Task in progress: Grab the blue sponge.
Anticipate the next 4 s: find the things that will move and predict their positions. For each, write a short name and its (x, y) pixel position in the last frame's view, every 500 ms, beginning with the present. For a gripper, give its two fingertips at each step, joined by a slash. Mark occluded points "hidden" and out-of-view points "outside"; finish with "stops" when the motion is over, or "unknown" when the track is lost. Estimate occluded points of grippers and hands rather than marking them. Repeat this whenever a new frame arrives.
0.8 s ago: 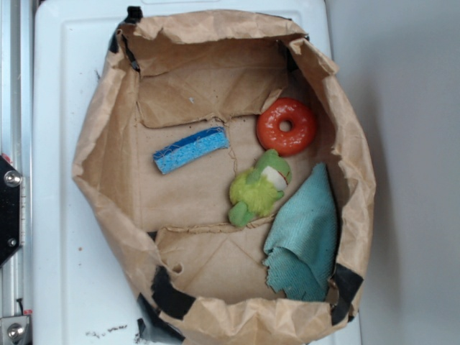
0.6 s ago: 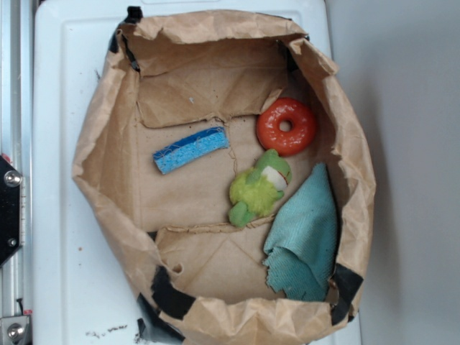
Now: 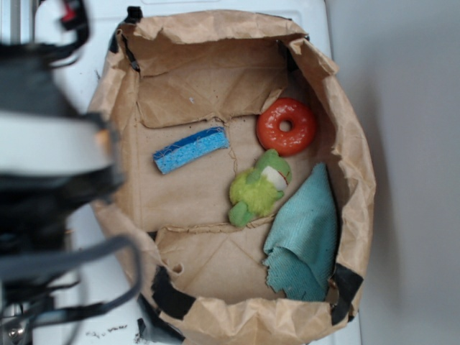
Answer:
blue sponge: (190, 149) (190, 149) (190, 149) (190, 149) (190, 149) hidden (195, 158) (189, 161) (181, 164)
black robot gripper: outside (149, 187)/(164, 105) (158, 185)/(173, 109) (166, 183)/(183, 113) (177, 186)/(190, 118) (192, 190)/(193, 126) (205, 174)/(202, 138) (204, 172)/(201, 146) (196, 177)/(193, 146)

